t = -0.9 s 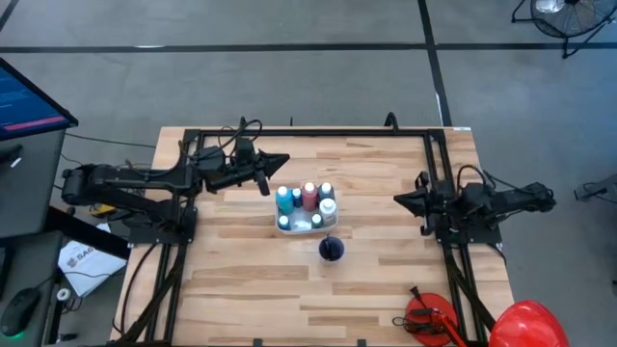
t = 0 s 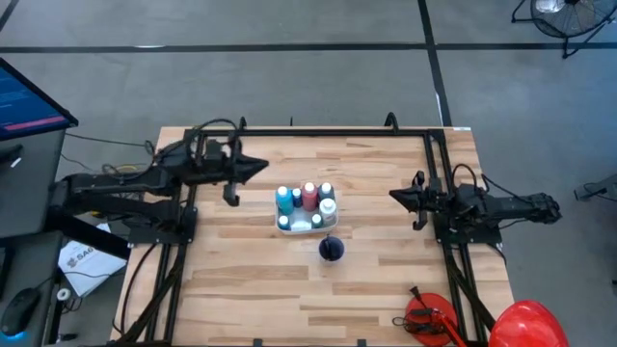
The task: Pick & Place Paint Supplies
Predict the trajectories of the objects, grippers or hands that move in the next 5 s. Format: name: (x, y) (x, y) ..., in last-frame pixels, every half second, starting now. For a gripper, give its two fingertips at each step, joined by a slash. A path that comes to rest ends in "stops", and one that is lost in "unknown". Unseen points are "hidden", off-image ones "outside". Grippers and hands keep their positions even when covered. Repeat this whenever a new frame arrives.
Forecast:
robot's left gripper: (271, 163)/(271, 163) (250, 183)/(250, 183) (247, 195)/(247, 195) (250, 199)/(250, 199) (243, 190)/(243, 190) (242, 196)/(242, 196) stops

